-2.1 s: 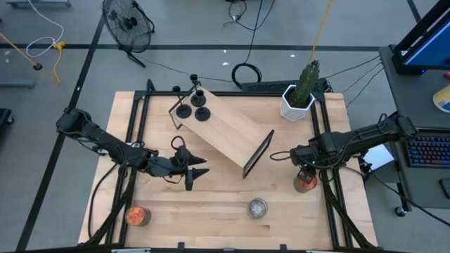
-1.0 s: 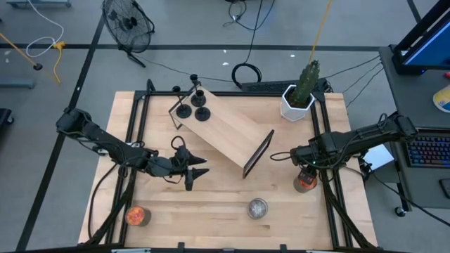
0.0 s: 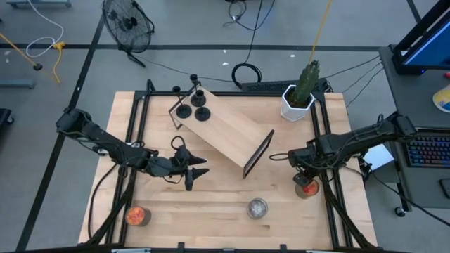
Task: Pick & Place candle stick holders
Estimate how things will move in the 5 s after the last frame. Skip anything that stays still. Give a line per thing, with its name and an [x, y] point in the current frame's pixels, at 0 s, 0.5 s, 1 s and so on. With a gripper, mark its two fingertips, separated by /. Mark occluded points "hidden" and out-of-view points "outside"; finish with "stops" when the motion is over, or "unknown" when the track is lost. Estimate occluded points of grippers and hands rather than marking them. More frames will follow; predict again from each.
orange candle in glass jar: [307, 188] [301, 187] [296, 184] [281, 174] [268, 155] [255, 135] stops
robot's left gripper: [207, 161]/[209, 170] [207, 161]/[209, 170] [207, 161]/[209, 170] [207, 161]/[209, 170] [206, 161]/[209, 170] [207, 158]/[210, 167] [213, 171]/[210, 181] [208, 171]/[204, 181] [198, 169]/[193, 179] stops
robot's right gripper: [308, 181]/[313, 176] [309, 178]/[310, 177] [306, 178]/[306, 178] [291, 170]/[291, 170] [280, 148]/[280, 148] [263, 125]/[263, 125] [261, 124]/[261, 124] [263, 121]/[263, 121] [263, 122]/[263, 122] [262, 122]/[262, 122] [259, 124]/[259, 123]

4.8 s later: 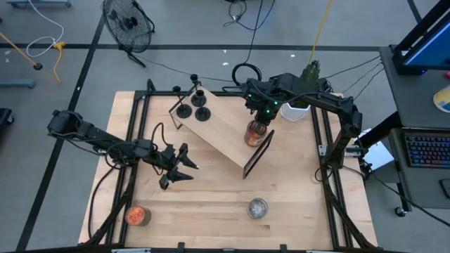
robot's left gripper: [198, 169]/[193, 179] [198, 169]/[193, 179] [198, 169]/[193, 179] [198, 169]/[193, 178] [200, 164]/[195, 173] [200, 159]/[198, 167] [201, 158]/[198, 164] [209, 155]/[207, 163] [184, 162]/[188, 169] [146, 184]/[153, 190] [139, 192]/[143, 202]
robot's right gripper: [260, 124]/[260, 124] [258, 124]/[259, 123] [258, 120]/[259, 118] [265, 123]/[265, 122] [287, 139]/[287, 139] [289, 150]/[289, 150] [289, 147]/[289, 147] [294, 148]/[294, 148] [295, 149]/[295, 149] [289, 151]/[289, 151] [287, 152]/[287, 152]

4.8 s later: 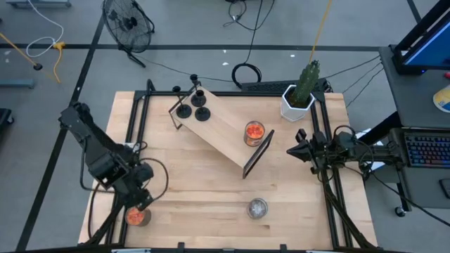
orange candle in glass jar: [138, 216] [138, 216] [138, 216] [138, 216] [138, 216] [138, 216] [151, 209] [168, 200] [194, 174] [221, 141] [224, 138]
robot's left gripper: [141, 189]/[147, 197] [134, 197]/[135, 209] [137, 195]/[136, 207] [138, 193]/[137, 205] [137, 197]/[136, 208] [138, 205]/[137, 210] [140, 206]/[140, 206] [160, 193]/[160, 193] [189, 168]/[189, 168] [213, 133]/[213, 133] [214, 131]/[214, 131]

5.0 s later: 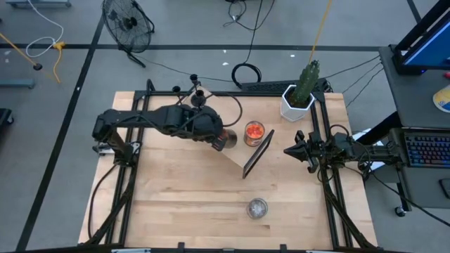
orange candle in glass jar: [224, 138] [224, 138] [226, 137] [224, 137] [223, 137] [222, 137] [222, 137] [225, 136] [229, 136] [233, 137] [234, 136]
robot's left gripper: [214, 131]/[214, 131] [213, 131]/[213, 131] [215, 131]/[215, 131] [214, 128]/[215, 128] [212, 123]/[216, 125] [205, 140]/[209, 143] [205, 140]/[208, 143] [211, 135]/[215, 138] [211, 136]/[214, 138] [220, 150]/[224, 152] [228, 146]/[231, 149]

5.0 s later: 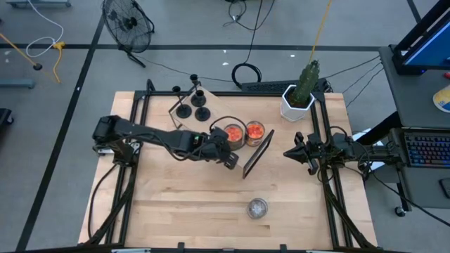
orange candle in glass jar: [234, 137] [237, 127] stops
robot's left gripper: [228, 147]/[232, 149] [229, 135]/[232, 137] [222, 143]/[225, 145] [216, 170]/[219, 173] [213, 175]/[215, 178] [198, 166]/[200, 169] [189, 162]/[189, 165] [187, 158]/[187, 161] [180, 159]/[180, 162] stops
robot's right gripper: [284, 155]/[284, 155] [284, 155]/[284, 155] [284, 155]/[284, 155] [288, 160]/[288, 160] [283, 175]/[283, 175] [277, 182]/[277, 182] [267, 188]/[267, 188] [268, 196]/[268, 196] [269, 196]/[270, 193] [269, 202]/[271, 195] [263, 199]/[266, 192]

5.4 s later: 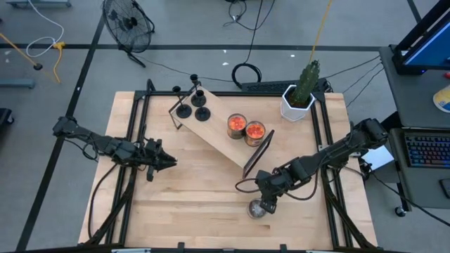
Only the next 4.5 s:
silver-grey candle in glass jar: [257, 209] [257, 209] [257, 209] [257, 209] [259, 209] [255, 211] [242, 199] [233, 171] [235, 147] [238, 149]
robot's right gripper: [262, 201]/[265, 194] [263, 203]/[267, 194] [263, 202]/[267, 194] [261, 205]/[264, 197] [262, 203]/[263, 199] [262, 201]/[262, 201] [247, 191]/[247, 191] [237, 153]/[237, 153] [241, 140]/[241, 140] [242, 138]/[242, 138]

